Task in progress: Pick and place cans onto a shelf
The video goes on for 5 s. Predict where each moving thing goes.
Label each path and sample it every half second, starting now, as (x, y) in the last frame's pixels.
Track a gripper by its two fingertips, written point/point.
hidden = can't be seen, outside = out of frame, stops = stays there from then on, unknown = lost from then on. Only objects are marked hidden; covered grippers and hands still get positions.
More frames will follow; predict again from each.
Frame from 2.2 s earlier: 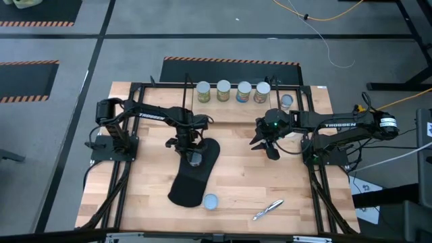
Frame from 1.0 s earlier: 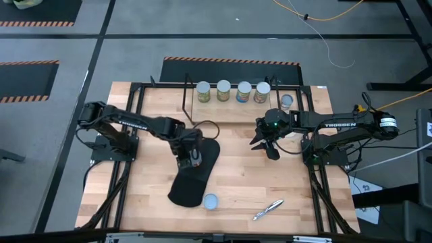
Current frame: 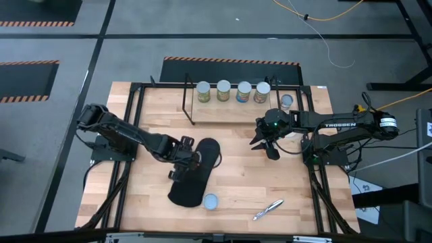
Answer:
small can with pink label: (195, 159) (195, 159) hidden (223, 140) (241, 114) hidden hidden hidden hidden hidden hidden
robot's left gripper: (191, 159)/(189, 164) (191, 160)/(190, 165) (196, 162)/(196, 163) (220, 142)/(220, 142) (236, 114)/(236, 115) (242, 110)/(242, 110) (239, 112)/(239, 112) (238, 114)/(238, 114) (238, 114)/(239, 115) (240, 112)/(241, 113) (241, 106)/(241, 108)
robot's right gripper: (251, 150)/(250, 145) (251, 150)/(250, 145) (254, 150)/(252, 145) (260, 147)/(258, 142) (261, 146)/(260, 141) (267, 145)/(265, 139) stops

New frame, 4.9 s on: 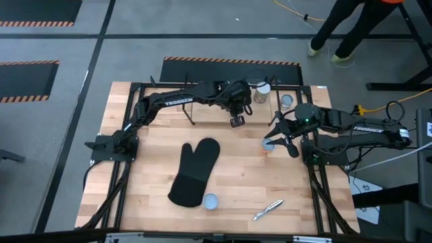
robot's left gripper: (242, 108)/(242, 109) (225, 113)/(226, 115) (204, 141)/(204, 142) (202, 153)/(202, 155) stops
robot's right gripper: (267, 144)/(265, 139) (257, 137)/(256, 131) (241, 125)/(242, 120) (227, 115)/(229, 111) (227, 112)/(229, 108) (227, 115)/(229, 111) (227, 115)/(229, 112) (231, 118)/(231, 117) (238, 123)/(238, 122) (241, 114)/(241, 113) (241, 115)/(241, 114)

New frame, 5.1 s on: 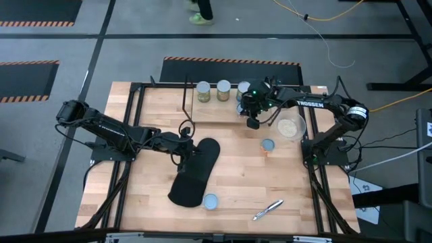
robot's right gripper: (241, 115)/(241, 114) (241, 115)/(241, 114) (241, 116)/(241, 114) (240, 114)/(240, 112) (246, 123)/(246, 120) (251, 147)/(251, 145) (267, 160)/(267, 158) (266, 150)/(267, 148) (261, 142)/(263, 141) stops

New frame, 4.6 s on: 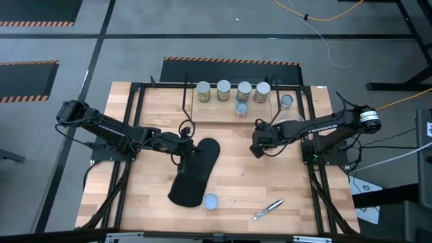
small can with orange label: (267, 146) (267, 146) (267, 146) (267, 146) (267, 146) hidden hidden hidden (257, 155) hidden hidden
robot's right gripper: (261, 142)/(263, 141) (261, 142)/(263, 141) (261, 142)/(263, 141) (259, 142)/(264, 139) (260, 142)/(265, 140) (262, 145)/(267, 143) (264, 147)/(264, 147) (259, 161)/(259, 161) (260, 159)/(259, 158) (258, 155)/(258, 155) (257, 156)/(256, 155)

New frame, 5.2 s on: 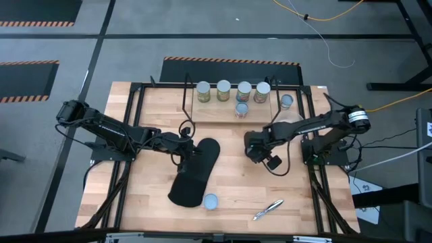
robot's right gripper: (256, 157)/(256, 156) (256, 157)/(255, 156) (254, 157)/(252, 156) (253, 158)/(250, 154) (240, 157)/(240, 152) (244, 157)/(246, 153) (244, 158)/(245, 154) (246, 157)/(248, 153) (248, 158)/(249, 154) (249, 154)/(250, 154) (255, 138)/(255, 138)

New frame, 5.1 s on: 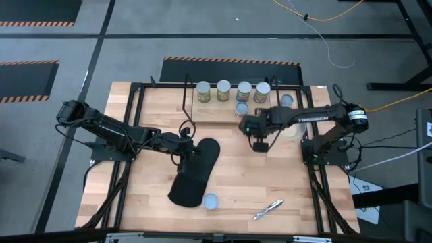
robot's right gripper: (255, 133)/(255, 133) (255, 117)/(255, 117) (257, 113)/(257, 112) (259, 119)/(260, 118) (258, 117)/(258, 117) (257, 118)/(258, 116) (256, 116)/(257, 114) (261, 107)/(262, 103) (294, 81)/(297, 78) (289, 98)/(292, 96) (289, 109)/(291, 106)

